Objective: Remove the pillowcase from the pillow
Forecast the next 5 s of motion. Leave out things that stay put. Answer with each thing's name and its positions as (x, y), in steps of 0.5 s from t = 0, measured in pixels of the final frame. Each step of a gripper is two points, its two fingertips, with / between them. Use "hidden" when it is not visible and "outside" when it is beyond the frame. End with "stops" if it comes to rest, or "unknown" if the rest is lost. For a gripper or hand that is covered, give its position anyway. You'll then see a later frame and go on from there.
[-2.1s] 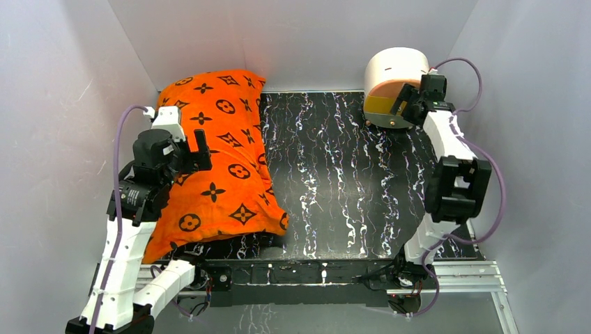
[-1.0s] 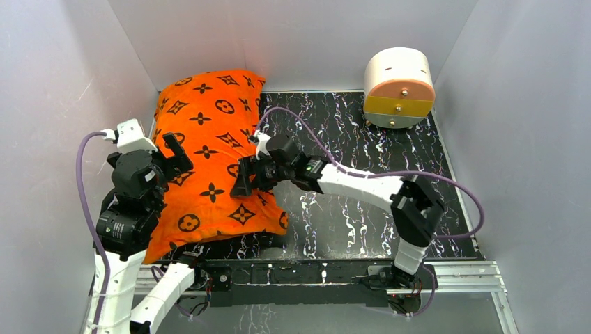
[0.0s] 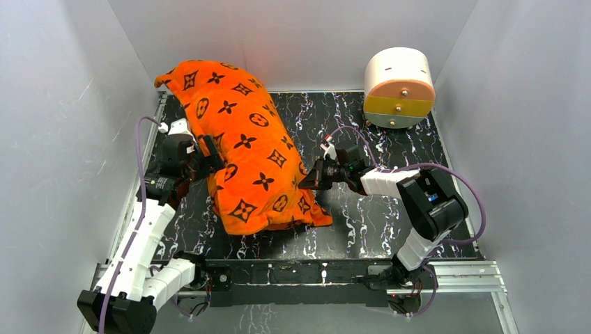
orange patterned pillowcase: (245, 150) (251, 148) (248, 146) (244, 144) (244, 144) (244, 144) (244, 144) (250, 148) (257, 156) (266, 163) (276, 170)
robot's left gripper: (198, 169)/(223, 160) (232, 155)/(232, 155) (233, 160)/(234, 160) (232, 163)/(233, 163) (208, 162)/(232, 152) (224, 158)/(243, 145) (194, 165)/(214, 147) (236, 153)/(237, 153) (229, 161)/(230, 161) (228, 153)/(229, 153) (249, 125)/(250, 125)
robot's right gripper: (298, 187)/(298, 187) (300, 181)/(309, 182) (257, 169)/(275, 153) (249, 185)/(256, 175) (261, 173)/(261, 173) (257, 178)/(257, 178) (257, 178)/(257, 178) (259, 179)/(270, 168) (312, 127)/(333, 122) (275, 172)/(289, 167) (260, 185)/(275, 181)

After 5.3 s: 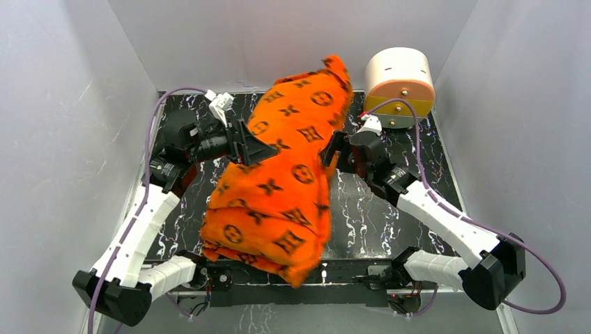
robot's left gripper: (264, 146)/(277, 151) (233, 166)/(257, 164) (250, 181)/(268, 179) (254, 192)/(268, 191) (258, 205)/(270, 206) (250, 179)/(268, 183) (286, 178)/(301, 188) (307, 199)/(316, 206) (308, 194)/(309, 195) (310, 191)/(314, 195) (303, 180)/(322, 199)
robot's right gripper: (320, 153)/(344, 158) (316, 162)/(339, 168) (337, 165)/(363, 170) (309, 175)/(332, 178) (300, 142)/(325, 139) (357, 170)/(383, 178) (344, 186)/(358, 194) (343, 181)/(351, 185) (334, 173)/(347, 182) (329, 166)/(329, 166) (333, 160)/(333, 160)

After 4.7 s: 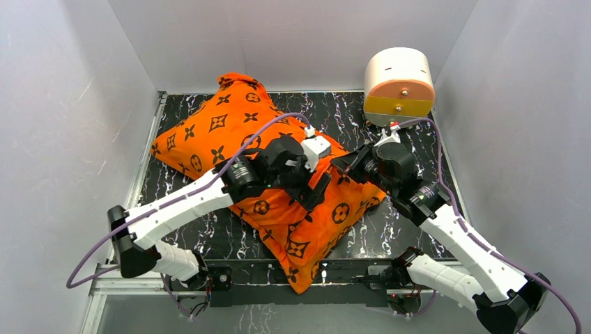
orange patterned pillowcase: (272, 175) (272, 174) (272, 173) (272, 173) (269, 171) (264, 169) (265, 171) (265, 171) (262, 170) stops
white pillow: hidden hidden hidden (272, 171) (270, 170) (266, 168) (267, 170) (267, 170) (265, 169) stops
robot's left gripper: (304, 180)/(324, 200) (311, 174)/(315, 177) (301, 164)/(301, 165) (302, 165)/(303, 166) (279, 156)/(279, 156) (277, 165)/(279, 165) (301, 138)/(319, 149) (308, 156)/(312, 160) (277, 141)/(277, 141) (279, 153)/(279, 153) (279, 154)/(280, 154)
robot's right gripper: (333, 159)/(333, 159) (334, 156)/(334, 156) (323, 162)/(337, 170) (318, 164)/(328, 168) (346, 173)/(346, 173) (343, 180)/(343, 180) (340, 180)/(340, 180) (343, 177)/(343, 177) (356, 177)/(356, 177) (344, 169)/(348, 170) (343, 158)/(343, 158)

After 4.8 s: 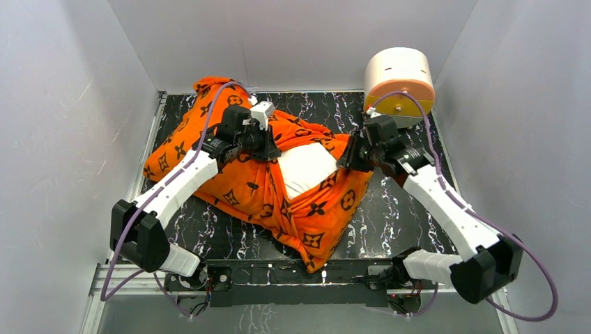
robot's left gripper: (280, 155)/(280, 155) (277, 153)/(277, 153) (263, 152)/(264, 152) (267, 153)/(267, 153) (268, 153)/(269, 153) (268, 153)/(268, 153) (272, 153)/(292, 157) (273, 179)/(297, 186) (272, 179)/(272, 179) stops
robot's right gripper: (338, 162)/(345, 164) (354, 154)/(354, 154) (378, 192)/(378, 192) (331, 161)/(347, 164) (295, 179)/(318, 180) (333, 192)/(333, 192) (326, 199)/(326, 199) (325, 196)/(325, 196) (338, 197)/(338, 197) (330, 190)/(335, 192) (339, 161)/(341, 161)

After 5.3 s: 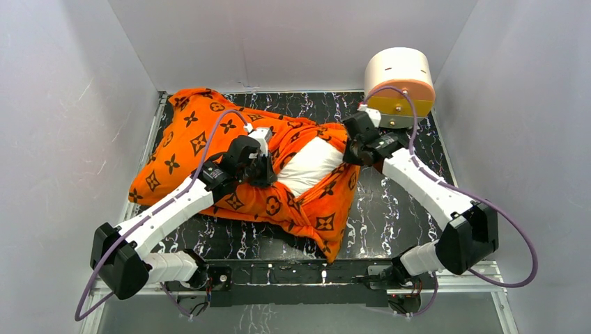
robot's left gripper: (274, 178)/(275, 178) (277, 180)/(278, 180) (279, 181)/(279, 181) (279, 181)/(279, 181) (277, 183)/(278, 183) (278, 152)/(296, 161) (315, 173)/(327, 194) (313, 179)/(318, 201) (313, 182)/(313, 183) (307, 173)/(307, 174) (297, 171)/(298, 172)
robot's right gripper: (349, 158)/(350, 158) (344, 166)/(351, 168) (332, 174)/(350, 180) (325, 187)/(331, 189) (343, 205)/(343, 205) (338, 201)/(338, 201) (340, 201)/(340, 201) (340, 200)/(340, 200) (343, 200)/(343, 200) (340, 202)/(340, 202) (332, 209)/(332, 209)

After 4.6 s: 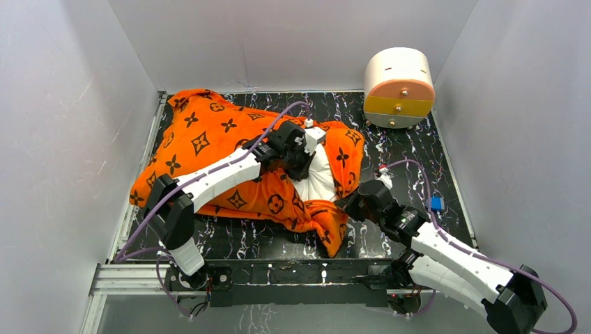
robot's left gripper: (304, 173)/(305, 174) (297, 171)/(298, 171) (287, 164)/(289, 165) (293, 164)/(307, 178) (291, 175)/(306, 193) (303, 184)/(303, 184) (308, 180)/(309, 181) (309, 179)/(310, 180) (307, 174)/(308, 174) (310, 163)/(311, 163) (309, 168)/(309, 168)
robot's right gripper: (337, 206)/(337, 206) (329, 209)/(329, 209) (316, 204)/(316, 204) (319, 202)/(319, 202) (319, 204)/(319, 204) (322, 203)/(323, 205) (308, 198)/(318, 209) (313, 195)/(317, 200) (325, 213)/(325, 213) (330, 222)/(330, 222) (331, 182)/(348, 194)

